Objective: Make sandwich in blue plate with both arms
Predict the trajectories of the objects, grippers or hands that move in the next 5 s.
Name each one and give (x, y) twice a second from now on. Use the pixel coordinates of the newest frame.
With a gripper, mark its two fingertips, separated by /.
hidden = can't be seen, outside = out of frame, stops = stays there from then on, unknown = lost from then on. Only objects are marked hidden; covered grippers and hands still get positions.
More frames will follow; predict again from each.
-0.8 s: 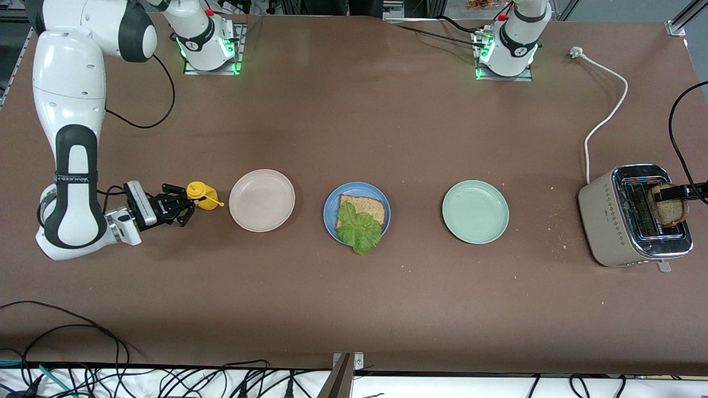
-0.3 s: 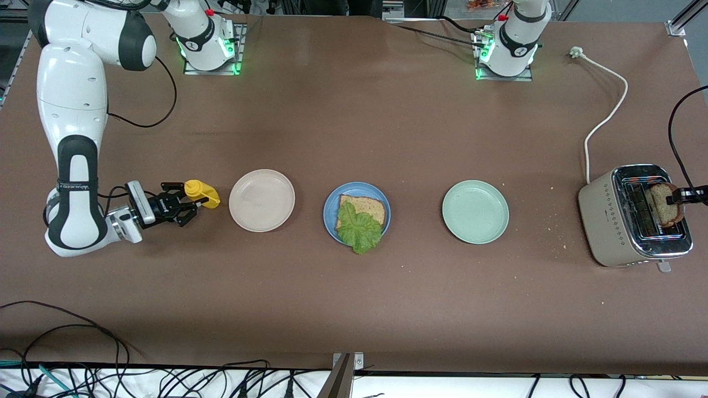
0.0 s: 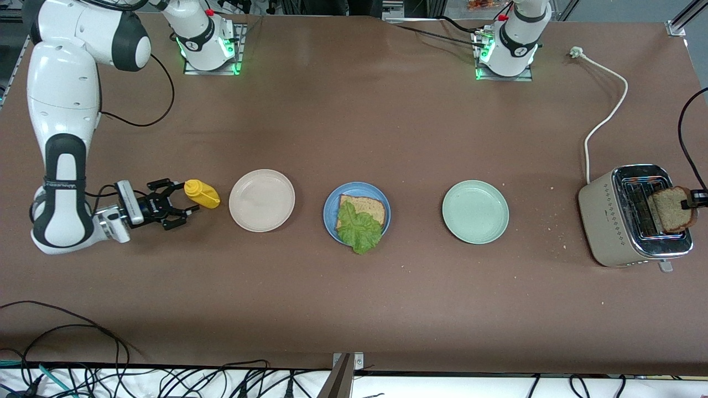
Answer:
slice of bread: (673, 209) (685, 200) (681, 192) (637, 197) (540, 197) (435, 194) (373, 196) (363, 208) (352, 219) (356, 223) (360, 226)
robot's left gripper: (684, 205)/(688, 205) outside outside (666, 183)/(670, 184) (574, 187)/(577, 188) (436, 182)/(438, 183) (380, 198)/(382, 198) (371, 214)/(373, 215) (362, 214)/(363, 215) (366, 219)/(370, 219) (371, 223)/(391, 223)
robot's right gripper: (201, 200)/(192, 180) (159, 212)/(154, 183) (140, 215)/(136, 180) (114, 187)/(117, 153) (75, 141)/(97, 120) (53, 124)/(96, 115) (16, 116)/(63, 109) (26, 112)/(73, 110) (25, 127)/(72, 126) stops

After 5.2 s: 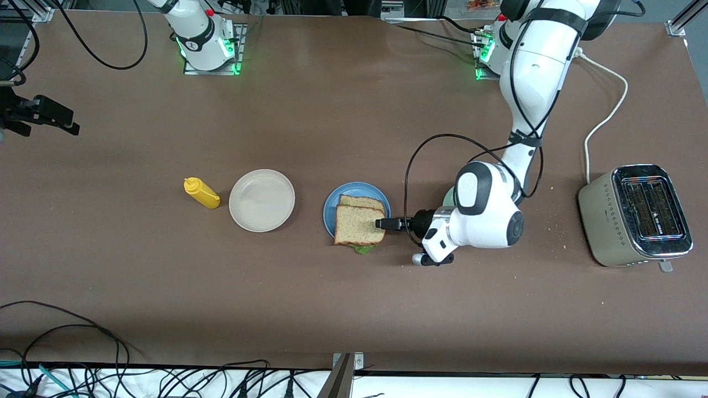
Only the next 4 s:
robot's left gripper: (377, 222)/(399, 223) (426, 233)/(453, 239) (523, 214)/(559, 221) (575, 148)/(621, 151) (616, 106)/(663, 103) (607, 98)/(653, 95) (605, 93)/(652, 89) (599, 91)/(645, 88) (587, 89)/(633, 87)

